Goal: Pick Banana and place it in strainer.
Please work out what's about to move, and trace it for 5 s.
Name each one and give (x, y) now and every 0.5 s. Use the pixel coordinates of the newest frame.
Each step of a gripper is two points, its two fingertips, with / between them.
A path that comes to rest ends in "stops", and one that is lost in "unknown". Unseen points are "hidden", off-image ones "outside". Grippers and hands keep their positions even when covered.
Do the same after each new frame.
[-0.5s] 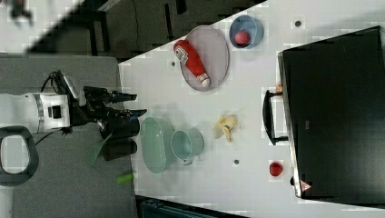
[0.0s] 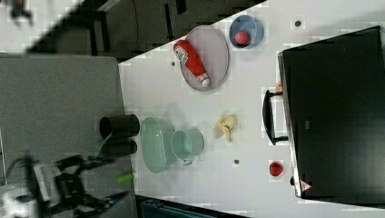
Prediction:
peeled toy banana: (226, 126) (226, 126) (226, 126) (226, 126) (223, 126) (220, 125) (197, 134) (167, 143) (155, 152) (145, 162) (139, 167)
black robot gripper: (116, 160)/(129, 193) (156, 145)/(168, 172) (196, 130)/(207, 152) (207, 116)/(220, 135) (209, 117)/(220, 131) (210, 122)/(217, 131) (185, 129)/(193, 139) (154, 137)/(163, 150) (144, 146)/(151, 159) (137, 156)/(143, 168) (129, 160)/(133, 173)

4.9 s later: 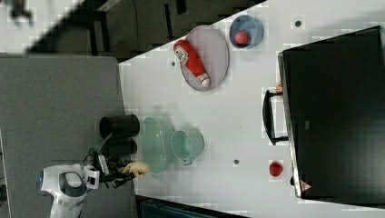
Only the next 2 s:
peeled toy banana: (137, 169) (144, 161) (150, 153) (157, 145) (157, 145)
black robot gripper: (132, 163)/(136, 175) (120, 152)/(125, 169) (108, 141)/(115, 163) (96, 130)/(104, 157) (119, 130)/(129, 163)

